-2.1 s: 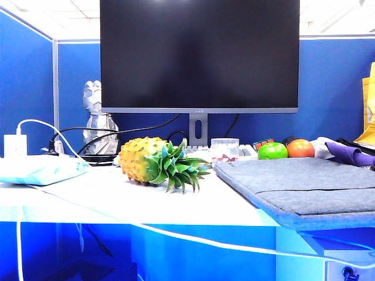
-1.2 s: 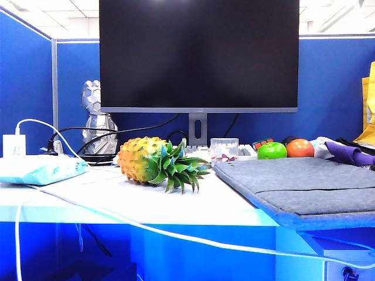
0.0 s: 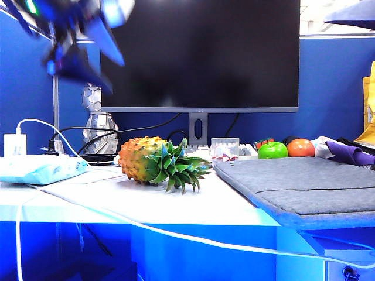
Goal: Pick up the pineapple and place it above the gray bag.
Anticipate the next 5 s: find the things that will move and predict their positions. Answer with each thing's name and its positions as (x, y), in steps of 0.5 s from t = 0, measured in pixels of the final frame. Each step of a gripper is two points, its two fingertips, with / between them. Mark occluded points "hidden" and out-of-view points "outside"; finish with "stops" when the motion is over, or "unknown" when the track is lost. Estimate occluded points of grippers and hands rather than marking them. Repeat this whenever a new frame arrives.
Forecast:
pineapple: (162, 163) (162, 163) (163, 162) (167, 161) (169, 161) (171, 159) (204, 124) (216, 89) (242, 88) (281, 102) (280, 113)
robot's left gripper: (126, 60)/(115, 88) (192, 86)/(172, 115) (190, 144)/(162, 168) (200, 156)/(176, 180) (205, 154)/(186, 178) (199, 168)/(198, 169) (230, 99)/(231, 100) (228, 19)/(228, 19) (245, 37)/(246, 36) (275, 65)/(275, 65) (274, 84)/(274, 84)
robot's right gripper: outside/(325, 20) outside/(322, 21) outside/(319, 20) outside/(320, 30) (298, 29)/(325, 76) (284, 26)/(309, 75) (286, 36)/(314, 78) (287, 10)/(316, 45) outside outside outside/(358, 25)

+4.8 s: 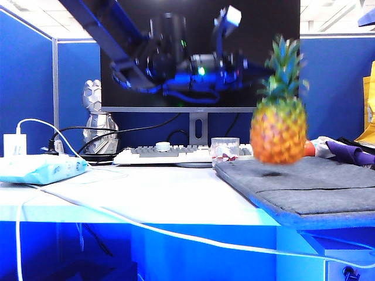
pineapple: (279, 108) (280, 123) (279, 123) (277, 124) stops
robot's left gripper: (274, 71)/(274, 71) (274, 87)/(275, 87) (263, 97)/(284, 87) (247, 91)/(261, 73) (175, 25)/(192, 12) outside outside outside outside outside outside
robot's right gripper: outside/(358, 25) outside/(359, 27) outside/(359, 29) outside/(359, 30) outside/(355, 18) outside outside outside outside outside outside

